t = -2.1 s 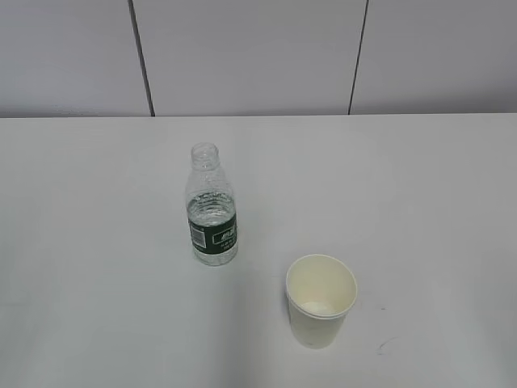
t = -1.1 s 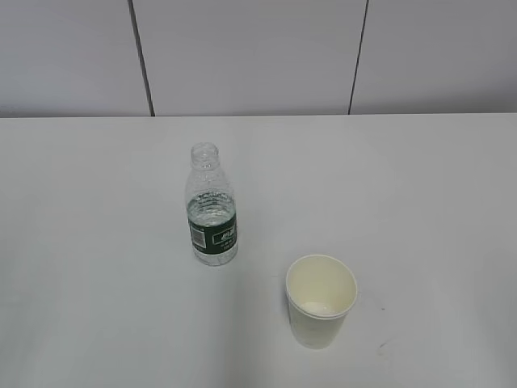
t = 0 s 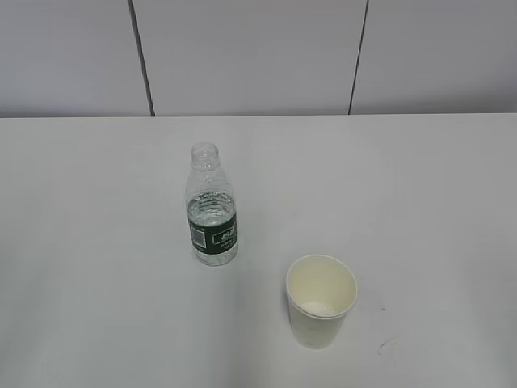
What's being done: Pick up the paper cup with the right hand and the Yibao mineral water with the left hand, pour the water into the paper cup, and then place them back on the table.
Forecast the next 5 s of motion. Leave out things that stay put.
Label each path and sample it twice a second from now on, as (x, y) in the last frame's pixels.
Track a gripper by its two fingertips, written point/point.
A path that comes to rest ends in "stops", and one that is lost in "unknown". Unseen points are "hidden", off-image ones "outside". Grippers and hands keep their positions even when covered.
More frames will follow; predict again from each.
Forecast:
robot's left gripper: outside outside outside outside outside (7, 160)/(45, 165) (16, 182)/(54, 188) (80, 209)/(111, 224) (106, 254)/(132, 271) stops
robot's right gripper: outside outside outside outside (513, 164)/outside (466, 166)/outside (423, 199)/(469, 176) (402, 291)/(439, 257) (369, 382)/(393, 336) (334, 370)/(354, 322) (318, 346)/(336, 295)

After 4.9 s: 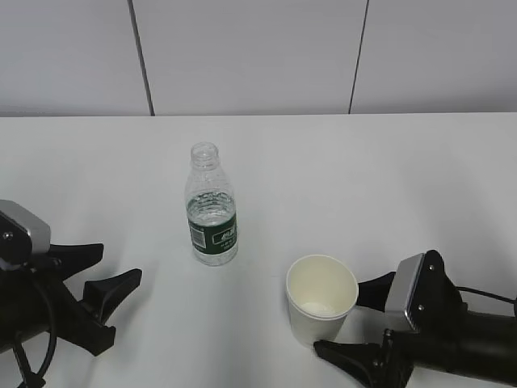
clear water bottle with green label: (212, 207) (212, 207) (212, 207) (212, 207) (212, 207) (218, 207) (224, 206) (220, 196) (200, 170) (175, 145) (174, 130)
white paper cup: (321, 300) (320, 298) (320, 297) (324, 285) (325, 264) (324, 246) (323, 236) (316, 218) (298, 188) (282, 185) (272, 193)
robot's left gripper: (108, 256)/(134, 274) (104, 254)/(131, 271) (95, 250)/(123, 265) (122, 228)/(147, 245) (168, 217)/(190, 233) (193, 216)/(214, 234) (224, 213)/(245, 231) (226, 218)/(241, 231) (200, 177)/(218, 189) (175, 160)/(193, 175) (169, 118)/(188, 136)
robot's right gripper: (321, 348)/(340, 298) (308, 342)/(322, 289) (308, 335)/(318, 294) (312, 315)/(326, 278) (312, 289)/(328, 255) (308, 271)/(325, 239) (309, 264)/(327, 233) (300, 240)/(318, 212) (280, 209)/(295, 182) (274, 210)/(285, 184) (260, 224)/(269, 197)

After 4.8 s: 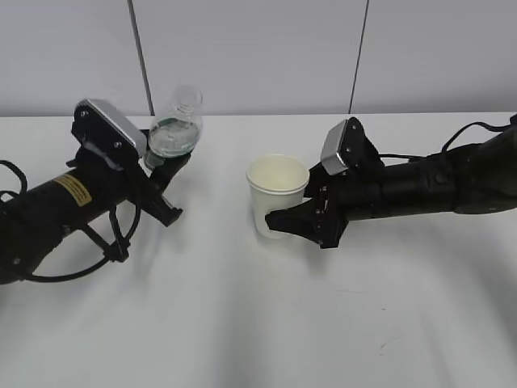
clear water bottle with green label: (173, 133) (177, 123) (182, 116) (187, 110) (190, 108) (189, 112) (186, 110) (185, 108) (184, 108) (182, 106) (193, 127)
white paper cup: (277, 195) (262, 190) (251, 187) (246, 188) (237, 198) (238, 197) (240, 200) (239, 190) (238, 182) (239, 182) (242, 193)
robot's left gripper: (168, 134)/(186, 151) (172, 112)/(188, 133) (173, 101)/(187, 125) (174, 89)/(186, 114) (175, 86)/(185, 111) (176, 86)/(183, 110) (172, 84)/(179, 108) (171, 81)/(177, 106) (171, 80)/(177, 104) (169, 79)/(174, 103) (177, 100)/(187, 124)
robot's right gripper: (270, 220)/(279, 194) (256, 215)/(264, 190) (250, 211)/(255, 186) (246, 213)/(250, 189) (240, 223)/(243, 197) (242, 222)/(246, 196) (246, 228)/(248, 202) (243, 212)/(247, 187) (241, 204)/(246, 181) (241, 205)/(246, 182) (248, 220)/(251, 193)

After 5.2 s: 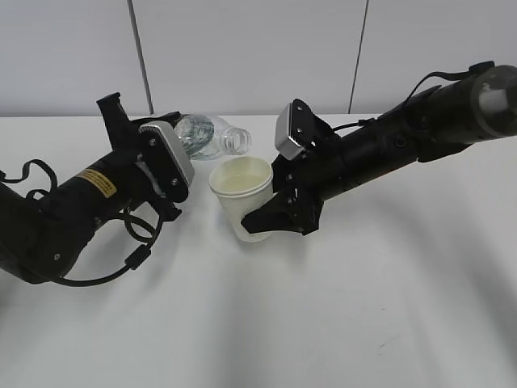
clear water bottle with green label: (199, 137) (166, 114) (164, 123) (186, 146) (207, 160) (218, 181) stops
white paper cup: (243, 197) (242, 191) (272, 158) (292, 142) (301, 146) (304, 146) stops
robot's left gripper: (179, 119)/(191, 142) (154, 121)/(175, 135) (157, 141)/(178, 151) (184, 161)/(203, 170) (208, 170)/(226, 179) (221, 200)/(237, 211) (218, 199)/(243, 215) (211, 197)/(236, 215) (184, 211)/(209, 229) (138, 198)/(167, 212) (74, 182)/(107, 191)
robot's right gripper: (249, 223)/(251, 196) (242, 213)/(248, 187) (264, 177)/(277, 156) (281, 163)/(298, 144) (288, 161)/(307, 146) (290, 162)/(309, 147) (290, 160)/(310, 146) (290, 164)/(312, 148) (301, 173)/(325, 157) (341, 168)/(363, 153) (386, 155)/(411, 146)

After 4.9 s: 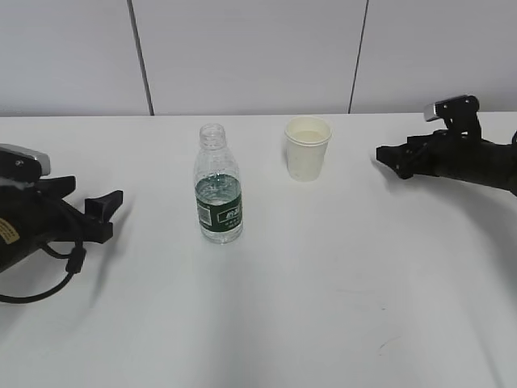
robot's left gripper: (84, 184)/(117, 194) (36, 178)/(73, 187) (30, 178)/(67, 185) (30, 178)/(67, 186) (31, 183)/(67, 191) (10, 196)/(45, 200) outside outside outside outside outside
robot's right gripper: (381, 156)/(406, 147) (406, 134)/(435, 128) (444, 139)/(478, 134) (464, 120)/(502, 114) (477, 136)/(515, 135) (455, 119)/(493, 120) (461, 95)/(499, 97) (458, 88)/(498, 89) outside outside outside

